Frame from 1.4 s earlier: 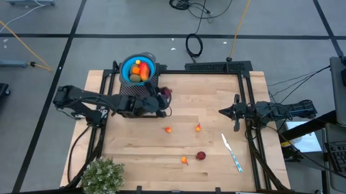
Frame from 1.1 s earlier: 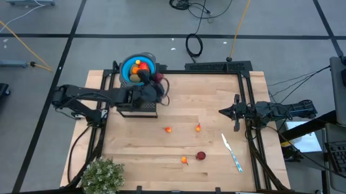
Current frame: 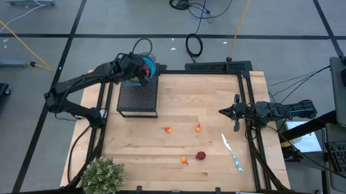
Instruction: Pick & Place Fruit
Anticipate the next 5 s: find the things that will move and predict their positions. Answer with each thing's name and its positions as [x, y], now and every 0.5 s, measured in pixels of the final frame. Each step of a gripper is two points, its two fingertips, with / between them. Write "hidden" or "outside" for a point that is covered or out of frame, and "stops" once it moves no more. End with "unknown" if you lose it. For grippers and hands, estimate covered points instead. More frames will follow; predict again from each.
dark purple fruit: [144, 67] [141, 66] [139, 65] [136, 64] stops
robot's left gripper: [142, 65]/[146, 70] [130, 61]/[135, 64] [127, 63]/[133, 66] [131, 62]/[136, 65] [133, 62]/[138, 65] [133, 62]/[138, 65] [129, 58]/[137, 63] [132, 60]/[139, 65] [138, 69]/[140, 71] [140, 77]/[141, 77] [139, 90]/[139, 90]
robot's right gripper: [219, 111]/[219, 111] [219, 111]/[219, 111] [219, 111]/[219, 111] [219, 111]/[219, 111] [219, 111]/[219, 111] [219, 111]/[219, 111] [219, 112]/[219, 112] [219, 111]/[219, 111] [219, 111]/[219, 111] [219, 112]/[219, 112] [215, 120]/[215, 120]

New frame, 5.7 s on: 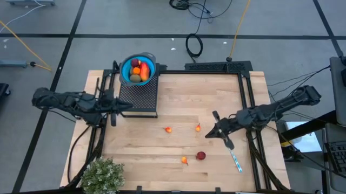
red pomegranate: [201, 156] [201, 156] hidden hidden hidden hidden hidden hidden [187, 151] [181, 146] [182, 147]
robot's left gripper: [133, 105]/[133, 106] [127, 105]/[127, 105] [124, 106]/[124, 107] stops
robot's right gripper: [206, 137]/[206, 137] [199, 149]/[199, 149] [197, 154]/[197, 153] [200, 160]/[198, 154] [200, 164]/[198, 153] [201, 163]/[200, 152] [204, 160]/[203, 149] [202, 159]/[202, 150] [196, 158]/[196, 151] [177, 151]/[176, 143] [178, 152]/[174, 143]

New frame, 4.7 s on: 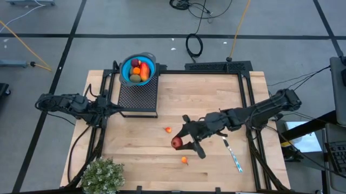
red pomegranate: [177, 143] [185, 149] [193, 155] [192, 149] [177, 124] [172, 125] [171, 99] [169, 91] [167, 82] [164, 80] [157, 88]
robot's left gripper: [124, 109]/[124, 110] [124, 109]/[124, 110] [124, 109]/[124, 110] [124, 109]/[124, 110] [124, 109]/[124, 110] [124, 108]/[124, 110] [129, 109]/[129, 110] [133, 112]/[133, 113] [135, 101]/[135, 102] [140, 91]/[141, 94] [146, 85]/[147, 92]
robot's right gripper: [176, 149]/[174, 141] [185, 157]/[178, 147] [199, 165]/[193, 156] [189, 154]/[183, 143] [177, 129]/[173, 122] [171, 130]/[169, 122] [168, 103]/[170, 96] [171, 81]/[173, 73] [169, 81]/[171, 72] [160, 83]/[161, 74] [154, 92]/[154, 84]

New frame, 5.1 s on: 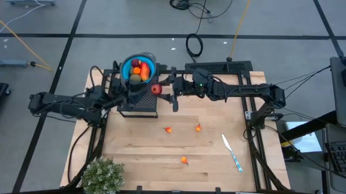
robot's left gripper: [147, 84]/[147, 91] [155, 85]/[154, 91] [156, 88]/[155, 95] [154, 88]/[153, 95] [155, 90]/[154, 97] [160, 88]/[159, 95] [158, 87]/[155, 92] [158, 86]/[155, 89] [162, 85]/[159, 89] stops

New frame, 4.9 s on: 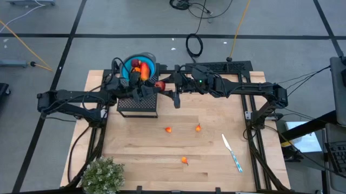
red pomegranate: [159, 86] [159, 86] [159, 87] [159, 87] [159, 84] [157, 80] [156, 75] [155, 70] [155, 68] [149, 66] [140, 66]
robot's left gripper: [164, 85]/[161, 88] [163, 85]/[161, 88] [163, 85]/[161, 88] [164, 85]/[161, 89] [163, 85]/[161, 88] [162, 82]/[160, 85] [160, 74]/[158, 77] [158, 70]/[158, 72] [157, 68]/[158, 72] [154, 63]/[158, 69] [140, 64]/[146, 69]
robot's right gripper: [157, 92]/[158, 84] [157, 93]/[158, 84] [158, 94]/[158, 85] [158, 96]/[158, 84] [158, 94]/[159, 81] [162, 92]/[163, 79] [175, 97]/[176, 88] [180, 97]/[180, 97] [193, 98]/[193, 98] [206, 98]/[206, 98] [206, 99]/[206, 99]

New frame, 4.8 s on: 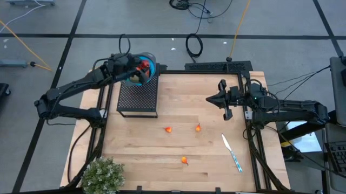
red pomegranate: [144, 65] [134, 67] [128, 69] [129, 71] stops
robot's left gripper: [145, 61]/[150, 67] [133, 68]/[139, 73] [125, 68]/[131, 74] [127, 70]/[133, 75] [127, 70]/[132, 75] [126, 69]/[133, 76] [119, 58]/[128, 64] [113, 61]/[118, 64] [117, 71]/[117, 71] [121, 77]/[121, 77] [121, 81]/[122, 81]
robot's right gripper: [206, 99]/[206, 99] [206, 99]/[206, 99] [206, 99]/[206, 99] [206, 99]/[206, 99] [206, 99]/[206, 99] [206, 99]/[206, 99] [206, 99]/[206, 99] [206, 99]/[206, 99] [204, 105]/[204, 105] [198, 123]/[198, 123] [201, 130]/[200, 129]

